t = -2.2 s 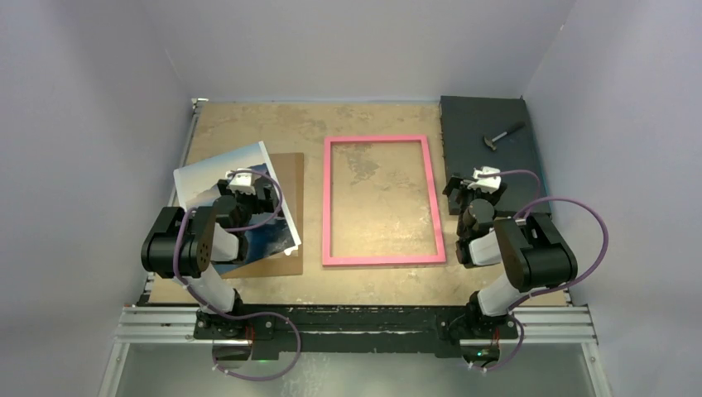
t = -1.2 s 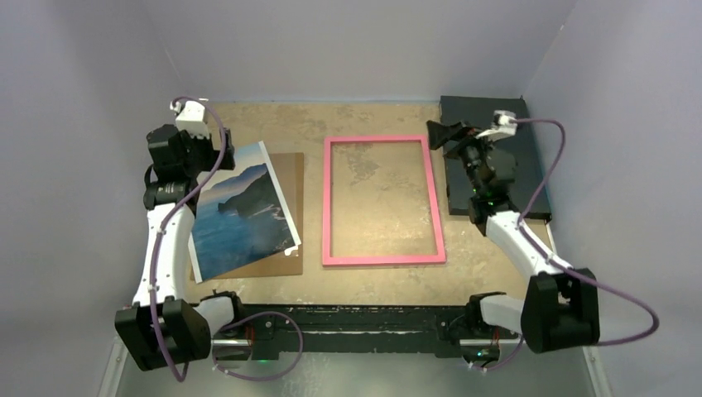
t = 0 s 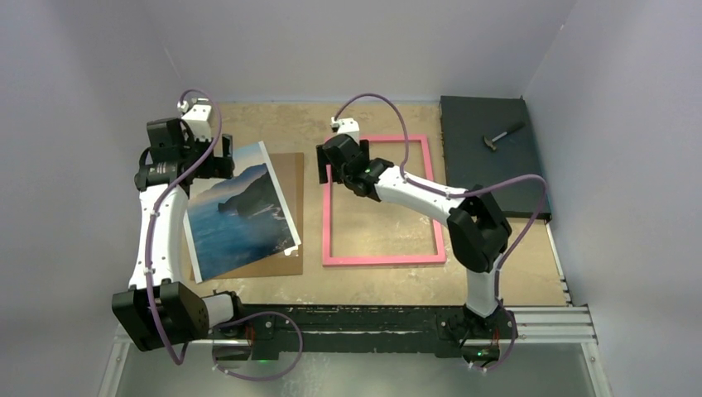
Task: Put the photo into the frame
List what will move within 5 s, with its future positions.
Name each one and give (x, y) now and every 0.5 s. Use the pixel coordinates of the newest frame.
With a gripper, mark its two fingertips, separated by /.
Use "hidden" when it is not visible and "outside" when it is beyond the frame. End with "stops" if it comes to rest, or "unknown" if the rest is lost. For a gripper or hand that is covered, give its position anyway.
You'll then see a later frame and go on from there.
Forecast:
pink wooden picture frame: (382, 200) (382, 200) (374, 194) (351, 179) (329, 168) (327, 169) (328, 165) (352, 164) (374, 165) (371, 172) (369, 179)
robot's left gripper: (197, 162)/(233, 165) (201, 169)/(236, 172) (204, 174)/(238, 176) (209, 177)/(243, 178) (222, 182)/(253, 183) (232, 188)/(260, 188) (231, 179)/(260, 180) (237, 175)/(265, 177) (246, 171)/(274, 175) (248, 171)/(276, 175) (248, 178)/(275, 183)
robot's right gripper: (325, 171)/(353, 167) (320, 201)/(343, 198) (326, 197)/(330, 197) (301, 158)/(307, 159) (293, 147)/(298, 149) (309, 135)/(311, 138) (322, 127)/(322, 132) (362, 120)/(361, 126) (391, 117)/(393, 138) (402, 144)/(406, 148) (409, 164)/(414, 167)

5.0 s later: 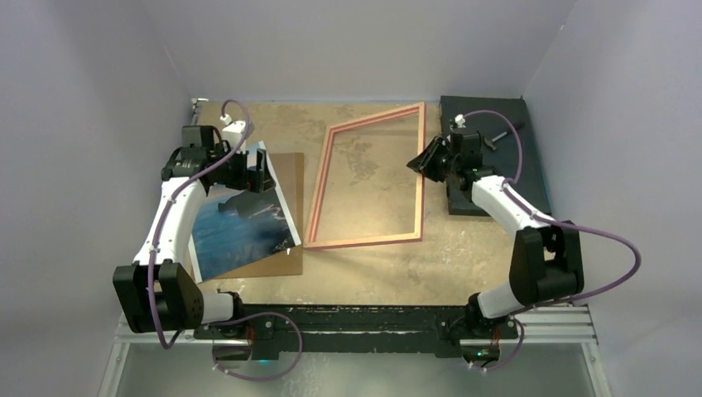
pink wooden picture frame: (369, 180) (373, 184) (374, 186) (374, 186) (374, 186) (372, 188) (372, 192) (378, 195) stops
robot's left gripper: (247, 178)/(275, 183) (246, 185)/(274, 191) (245, 186)/(273, 192) (242, 184)/(270, 191) (233, 182)/(263, 189) (230, 182)/(260, 190) (227, 185)/(258, 192) (228, 188)/(258, 195) (190, 167)/(225, 173) (166, 196)/(202, 198) (166, 217)/(198, 217)
robot's right gripper: (410, 166)/(415, 169) (422, 181)/(428, 184) (421, 189)/(440, 195) (390, 153)/(419, 161) (317, 175)/(346, 175) (321, 172)/(339, 172) (317, 180)/(325, 179) (319, 197)/(335, 194) (291, 155)/(322, 149) (275, 153)/(304, 145) (283, 161)/(309, 156)

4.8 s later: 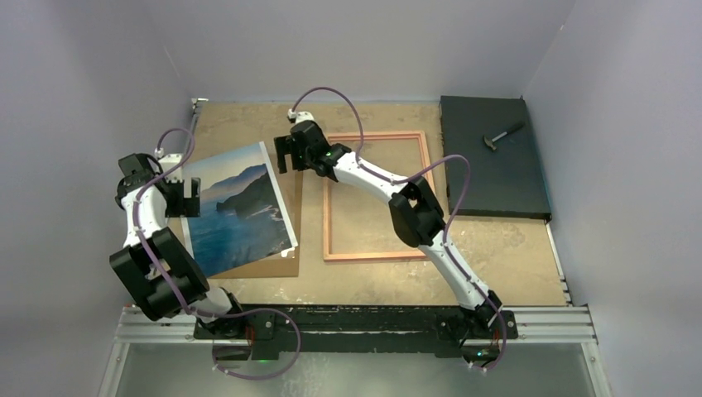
clear glazing sheet: (241, 208) (241, 208) (241, 208) (241, 208) (241, 208) (242, 208) (243, 206) (244, 204) (245, 202) (247, 201) (256, 198)
robot's left gripper: (164, 214)/(198, 213) (171, 224)/(199, 225) (177, 224)/(199, 225) (178, 221)/(200, 223) (181, 221)/(202, 223) (185, 218)/(206, 220) (185, 218)/(205, 220) (185, 217)/(205, 220) (185, 216)/(205, 220) (184, 216)/(205, 220) (183, 223)/(211, 230)
robot's right gripper: (281, 164)/(308, 157) (283, 165)/(308, 161) (280, 165)/(304, 162) (288, 152)/(312, 150) (280, 149)/(302, 146) (275, 154)/(294, 151) (271, 155)/(287, 153) (275, 166)/(284, 167) (270, 174)/(276, 175) (273, 173)/(274, 173) (283, 172)/(283, 172)

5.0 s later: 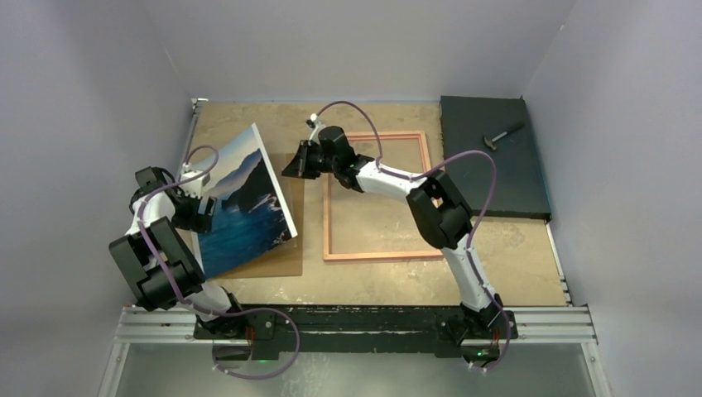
coastal landscape photo: (236, 201) (230, 196) (228, 208) stops
clear glazing sheet: (257, 197) (269, 179) (294, 166) (321, 161) (337, 165) (357, 172) (371, 177) (374, 185) (378, 192) stops
robot's left gripper: (182, 222)/(210, 229) (182, 223)/(209, 230) (189, 228)/(213, 235) (187, 204)/(217, 212) (171, 159)/(206, 162) (195, 170)/(226, 170) (213, 178)/(243, 179) (214, 185)/(244, 186) (220, 186)/(250, 191) (239, 185)/(267, 194) (239, 185)/(268, 195)
robot's right gripper: (284, 172)/(284, 172) (293, 142)/(293, 142) (320, 127)/(320, 127) (342, 116)/(343, 116) (341, 108)/(341, 108) (375, 112)/(375, 112) (382, 118)/(382, 118) (384, 134)/(384, 134) (396, 150)/(396, 150) (408, 161)/(408, 161) (412, 153)/(412, 153)

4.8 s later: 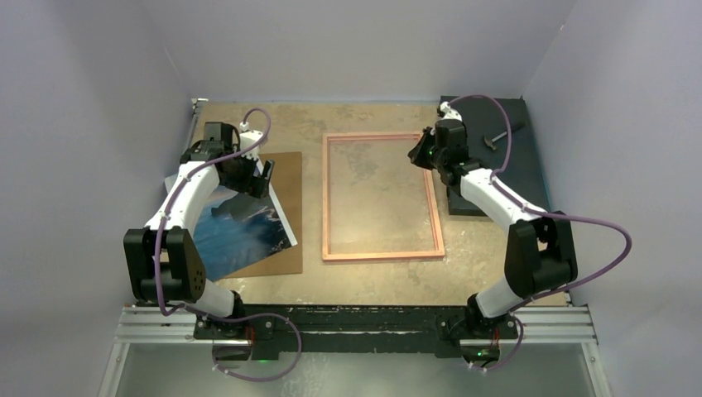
robot's left gripper: (240, 185)/(268, 194) (244, 185)/(272, 195) (249, 185)/(276, 196) (261, 186)/(287, 200) (283, 190)/(306, 204) (295, 189)/(315, 203) (296, 192)/(316, 205) stops
robot's right gripper: (411, 153)/(411, 153) (415, 155)/(415, 155) (419, 159)/(419, 159) (422, 159)/(422, 159) (419, 164)/(420, 164) (422, 171)/(422, 171) (420, 170)/(420, 170) (419, 170)/(419, 170) (415, 171)/(415, 171) (407, 159)/(407, 160) (401, 156)/(401, 156)

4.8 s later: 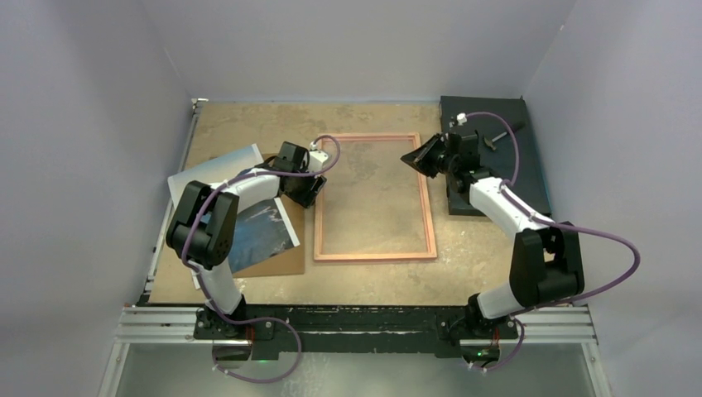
clear glazing sheet: (370, 193) (366, 192) (363, 191) (359, 190) (356, 189) (354, 188) (353, 188) (356, 190) (360, 194) stops
robot's right gripper: (402, 158)/(402, 158) (398, 153)/(398, 153) (395, 150)/(395, 150) (384, 144)/(384, 144) (378, 141)/(378, 141) (380, 137)/(380, 137) (381, 140)/(381, 140) (385, 147)/(385, 147) (395, 148)/(395, 149) (391, 154)/(391, 154) (387, 153)/(387, 153)

